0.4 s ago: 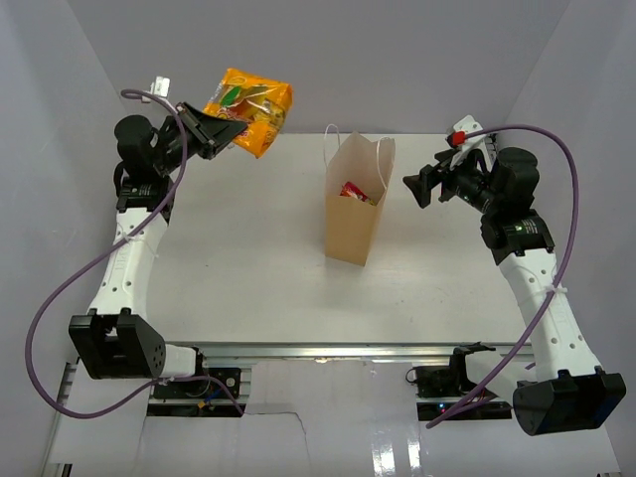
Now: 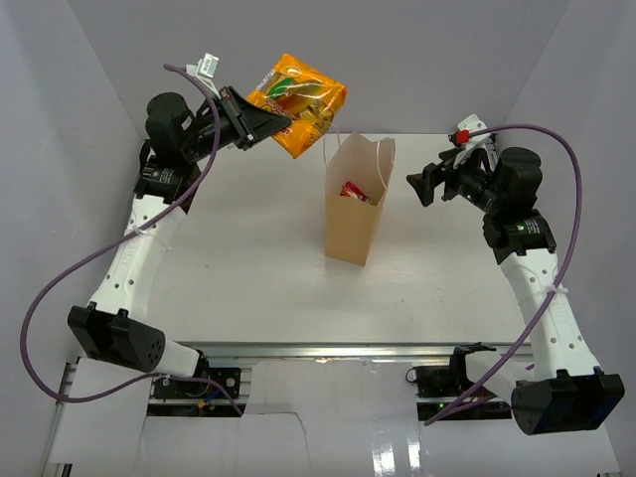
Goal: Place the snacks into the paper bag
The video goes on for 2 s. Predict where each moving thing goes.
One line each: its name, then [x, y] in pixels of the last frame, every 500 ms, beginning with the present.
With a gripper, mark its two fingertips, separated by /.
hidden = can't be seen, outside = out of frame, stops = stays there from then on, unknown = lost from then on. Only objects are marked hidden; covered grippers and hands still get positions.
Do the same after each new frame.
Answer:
orange snack bag: [298, 103] [328, 128] [346, 144] [355, 169] [359, 185]
robot's left gripper: [289, 119]/[289, 119] [323, 145]/[323, 145] [337, 147]/[337, 147] [337, 137]/[348, 136] [308, 130]/[335, 132]
robot's right gripper: [408, 175]/[439, 154] [412, 176]/[443, 155] [412, 178]/[443, 158] [413, 178]/[444, 159] [418, 178]/[449, 164]

